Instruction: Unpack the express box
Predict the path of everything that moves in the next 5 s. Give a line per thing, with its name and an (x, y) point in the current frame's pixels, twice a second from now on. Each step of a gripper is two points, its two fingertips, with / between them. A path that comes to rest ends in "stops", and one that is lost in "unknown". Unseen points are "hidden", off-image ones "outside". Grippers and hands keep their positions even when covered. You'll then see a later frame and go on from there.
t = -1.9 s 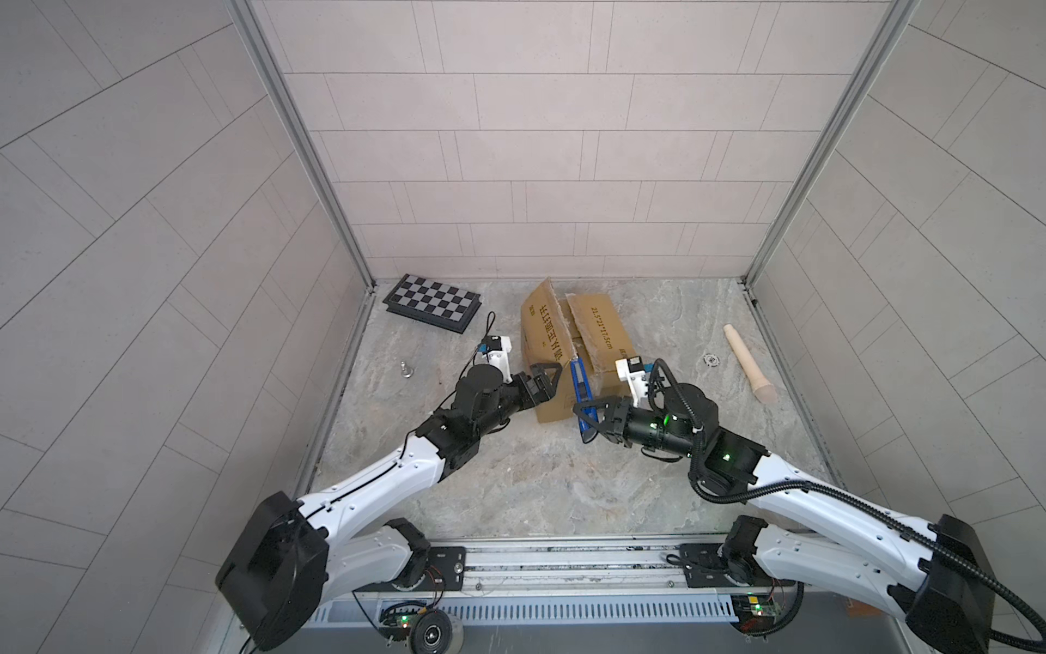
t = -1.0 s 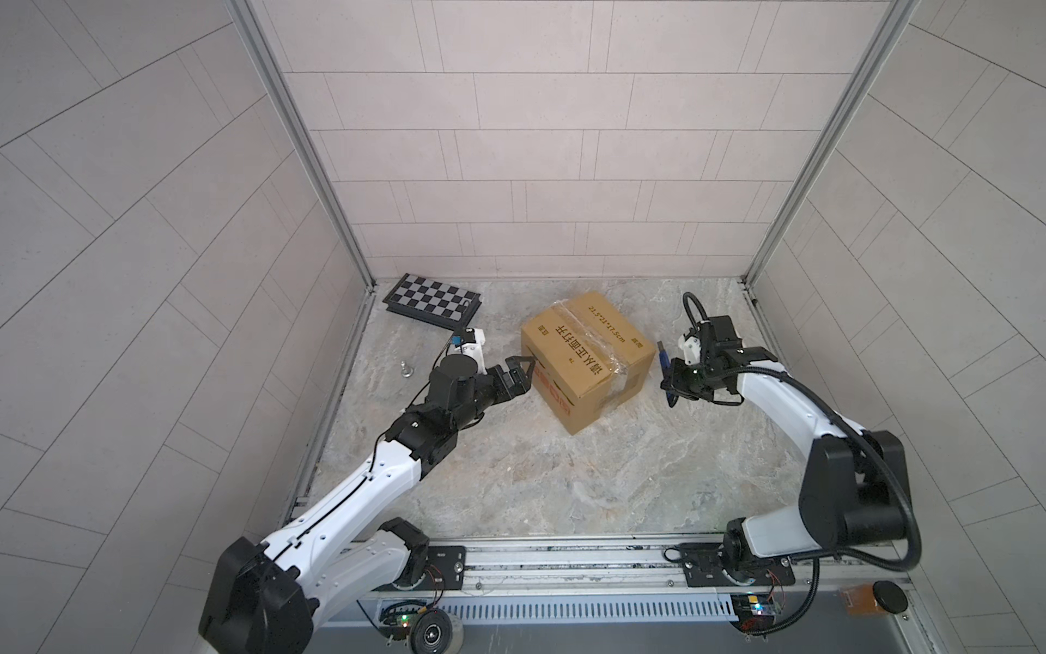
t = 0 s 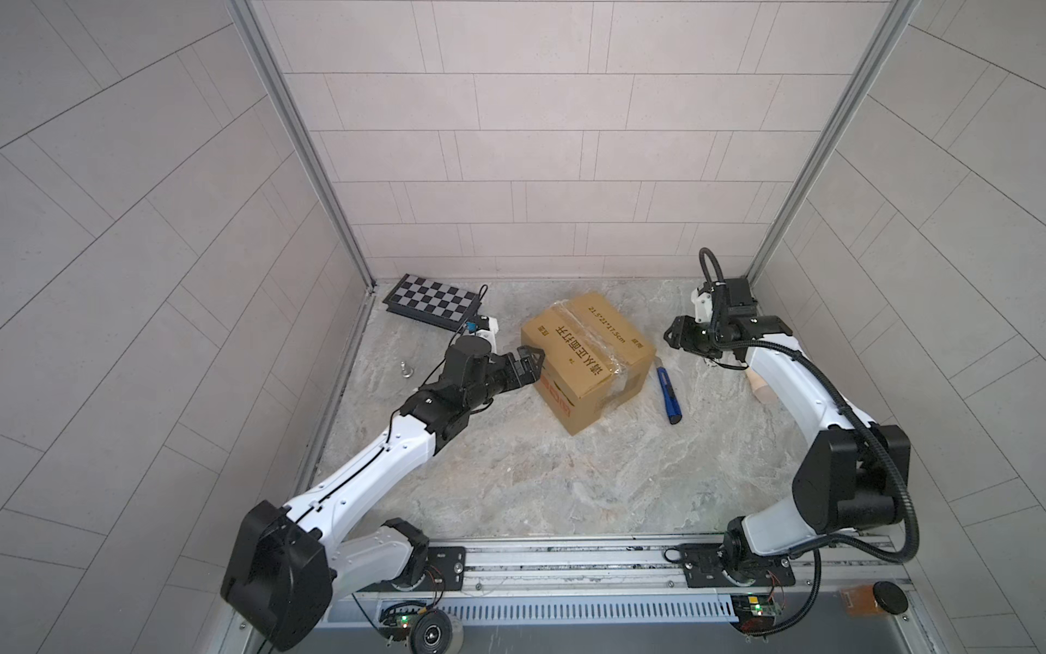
left gripper: (544, 352)/(539, 370) (547, 347)/(542, 364) (513, 337)/(510, 352) (512, 343)/(508, 355) stops
right gripper: (665, 334)/(670, 343) (616, 340)/(623, 351) (574, 358)/(580, 367) (574, 351)/(581, 362) (574, 344)/(581, 356) (565, 342)/(574, 353) (565, 327)/(574, 339) (593, 321)/(600, 334) (647, 334)/(654, 346) (599, 334)/(607, 346) (559, 332)/(567, 343)

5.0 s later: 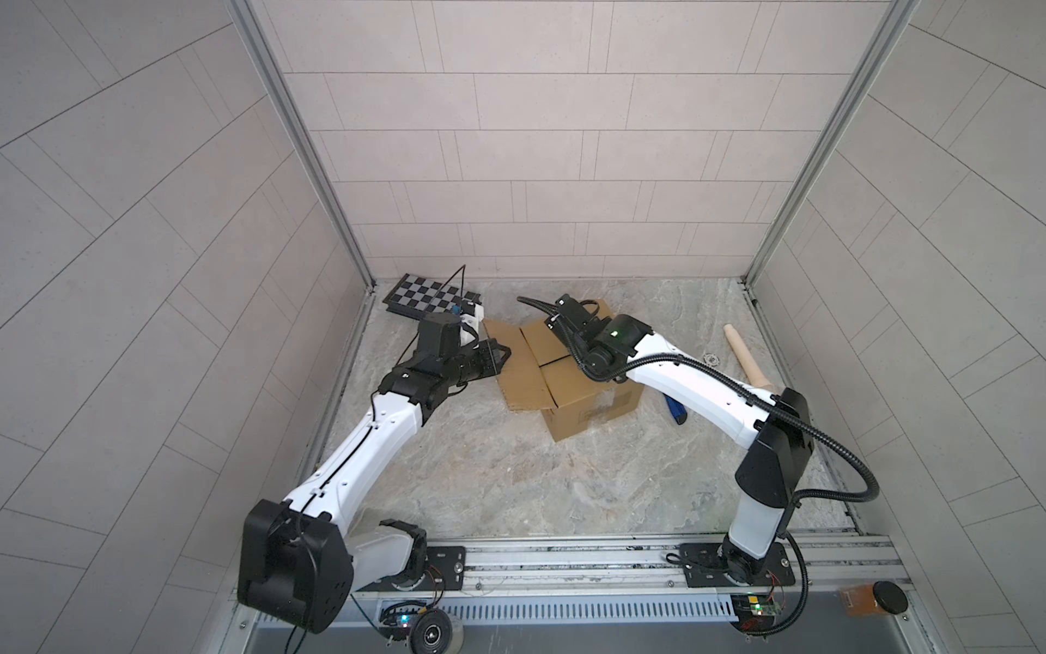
brown cardboard box: (575, 370) (581, 370) (585, 368) (585, 369) (585, 371) (586, 369) (583, 369) (581, 371) (580, 371) (574, 366) (571, 346)
clear plastic bag with brown contents: hidden hidden hidden hidden hidden hidden hidden (574, 379) (573, 379) (567, 374) (564, 357)
right gripper: (559, 332)/(567, 343) (620, 324)/(627, 337) (641, 319)/(648, 335) (640, 319)/(647, 335) (638, 320)/(646, 334) (609, 329)/(617, 341) (590, 339)/(598, 351) (578, 358)/(585, 373) (567, 367)/(573, 384) (562, 358)/(569, 376) (561, 341)/(565, 356)

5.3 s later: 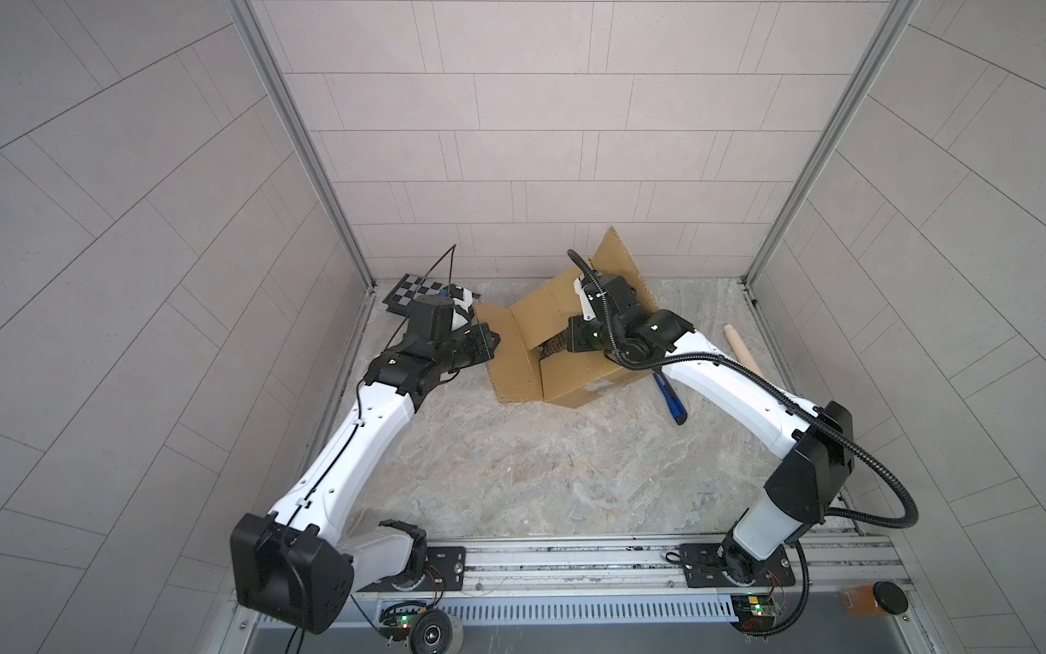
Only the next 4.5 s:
brown cardboard box: (570, 332) (566, 365) (558, 366) (543, 357) (534, 352) stops
clear plastic bag with brown contents: (562, 345) (534, 323) (571, 301) (622, 321) (650, 353) (635, 371) (618, 376) stops
left gripper: (500, 337)/(495, 345) (497, 342)/(494, 350) (489, 334)/(487, 344) (483, 313)/(482, 322) (479, 296)/(479, 304) (454, 315)/(440, 327) (397, 367)/(349, 386) (406, 387)/(369, 402) (435, 363)/(397, 370) (442, 356)/(401, 363)
right gripper: (562, 330)/(564, 342) (531, 308)/(534, 319) (591, 261)/(596, 272) (646, 282)/(650, 293) (666, 319)/(669, 330) (637, 335)/(640, 347) (612, 335)/(615, 350) (677, 368)/(679, 390) (670, 379)/(675, 404) (667, 371)/(671, 396)

